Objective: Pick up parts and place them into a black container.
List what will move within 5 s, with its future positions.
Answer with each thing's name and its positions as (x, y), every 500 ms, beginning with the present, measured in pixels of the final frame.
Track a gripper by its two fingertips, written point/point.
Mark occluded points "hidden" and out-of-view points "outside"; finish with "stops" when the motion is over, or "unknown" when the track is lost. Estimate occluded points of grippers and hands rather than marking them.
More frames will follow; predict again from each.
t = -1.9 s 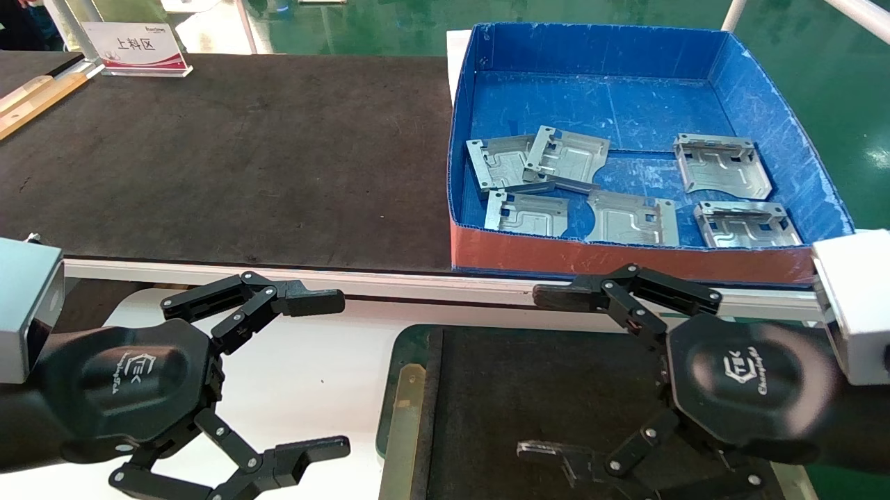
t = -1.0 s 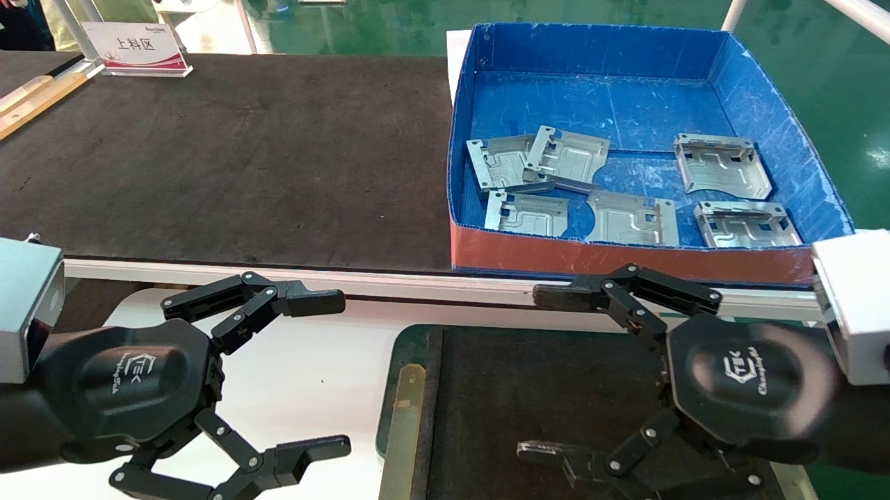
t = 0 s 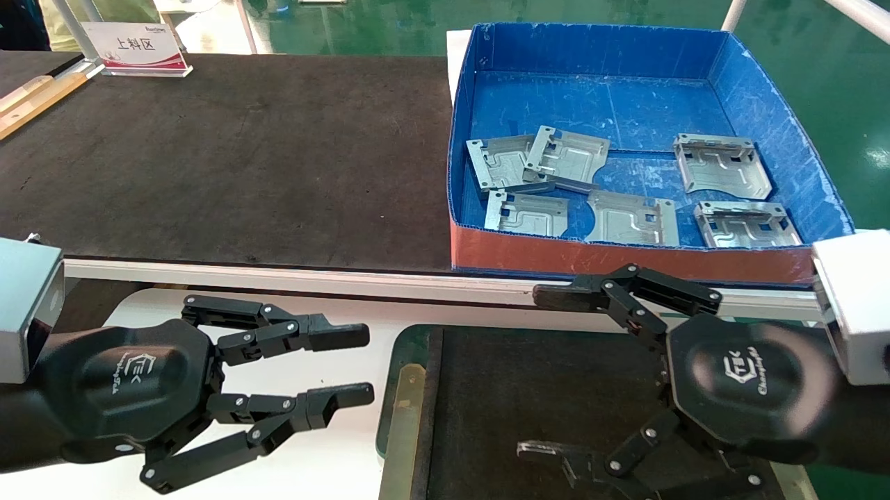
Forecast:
robot's left gripper: (337, 390)/(336, 332) (342, 368)/(341, 351) (342, 363)/(342, 355) (341, 374)/(340, 344) (332, 402)/(331, 322) (320, 423)/(320, 309) stops
robot's right gripper: (545, 442)/(549, 320) (545, 442)/(549, 320) (545, 442)/(549, 320) (545, 442)/(549, 320) (535, 398)/(546, 290) (560, 263)/(590, 202) (615, 182)/(655, 142) (633, 118)/(678, 90) (654, 105)/(702, 92) (669, 115)/(718, 109) (662, 143)/(708, 141)

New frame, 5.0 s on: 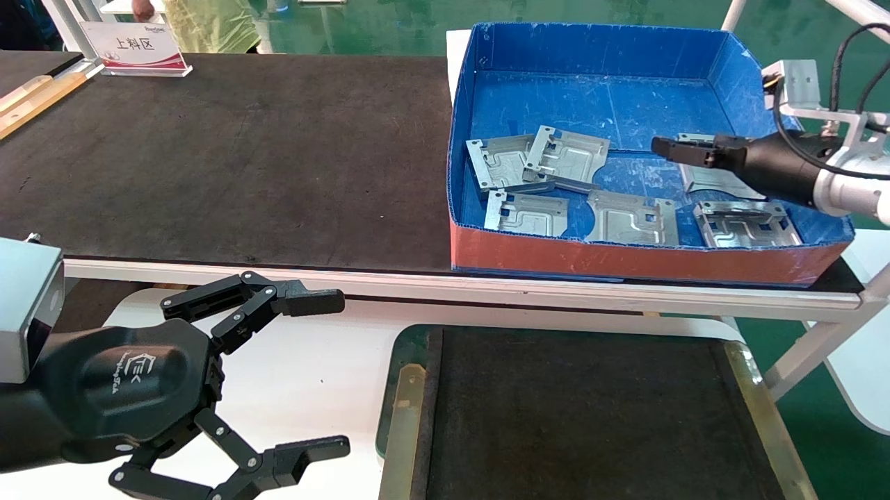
silver metal bracket: (722, 165) (722, 165) (722, 165) (722, 165) (711, 165) (699, 143) (691, 96) (634, 139) (577, 183) (519, 322) (501, 497)
robot's right gripper: (662, 143)/(708, 141) (659, 158)/(705, 156) (656, 162)/(698, 160) (660, 162)/(688, 160) (665, 163)/(675, 162) (675, 136)/(678, 136) (669, 100)/(671, 99) (640, 102)/(642, 100) (594, 174)/(595, 171) (536, 349)/(537, 345) outside

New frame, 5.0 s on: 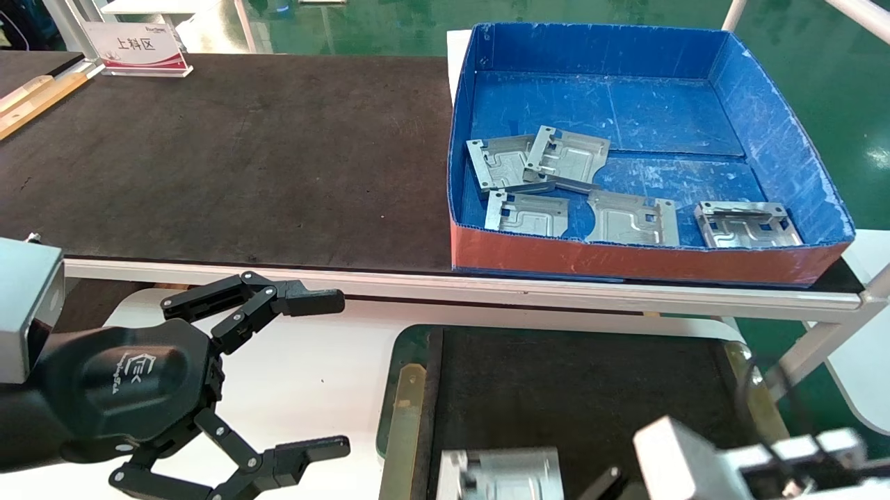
silver metal bracket: (501, 497) (513, 494) (503, 460) (498, 433) (499, 414) (492, 401) (484, 387) (479, 380) stops
robot's right gripper: outside outside outside (498, 478)/(498, 475) (500, 456)/(500, 452) (490, 433)/(489, 430) (481, 421)/(481, 418) (478, 415)/(478, 412) (474, 417)/(474, 412) (474, 427)/(472, 405) (474, 424)/(467, 370)

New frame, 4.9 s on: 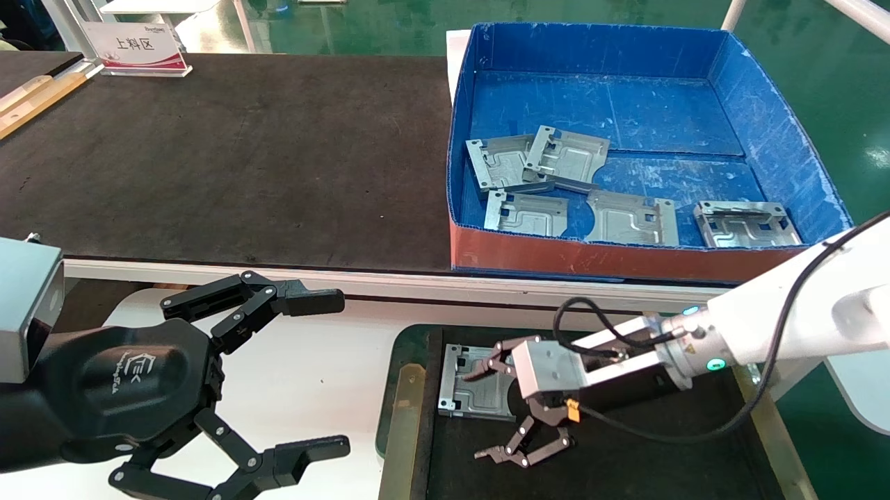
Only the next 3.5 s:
robot's right gripper: (475, 431)/(468, 384) (483, 396)/(480, 317) (507, 408)/(504, 308) (506, 410)/(506, 309) (512, 418)/(514, 311) (524, 426)/(527, 313) (539, 437)/(543, 318) (547, 443)/(551, 321)

